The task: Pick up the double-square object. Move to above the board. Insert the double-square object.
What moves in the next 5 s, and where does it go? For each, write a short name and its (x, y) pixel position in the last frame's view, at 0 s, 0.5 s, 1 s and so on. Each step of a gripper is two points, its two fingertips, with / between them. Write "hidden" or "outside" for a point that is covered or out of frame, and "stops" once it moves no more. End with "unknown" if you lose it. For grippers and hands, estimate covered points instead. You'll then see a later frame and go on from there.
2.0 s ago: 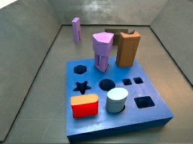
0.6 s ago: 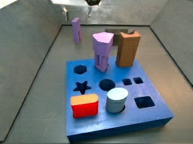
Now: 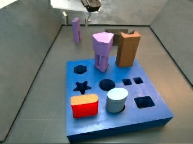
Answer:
purple double-square peg: (77, 30) (76, 30) (76, 29) (76, 29) (74, 26) (68, 15) (62, 4) hidden hidden hidden hidden
gripper: (86, 27)/(69, 25) (82, 28)/(72, 27) (81, 27)/(73, 26) (81, 27)/(73, 26) (79, 22)/(70, 22) (74, 12)/(64, 11) outside outside outside outside outside

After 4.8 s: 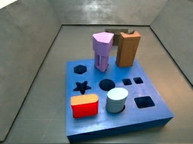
purple double-square peg: hidden hidden hidden hidden hidden (90, 0) (95, 1) (102, 2) (113, 4) (120, 11) (127, 25)
gripper: outside outside outside outside outside outside outside outside outside (133, 2)/outside (137, 22)/(124, 17)

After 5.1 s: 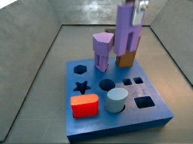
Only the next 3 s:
purple double-square peg: (129, 28) (134, 44) (137, 55) (139, 62) (140, 66) (138, 66) (137, 67)
gripper: (138, 27)/(126, 21) (141, 46)/(133, 38) (141, 68)/(136, 58) (145, 70)/(140, 60) (143, 70)/(136, 60) (140, 69)/(134, 60) (143, 71)/(137, 62)

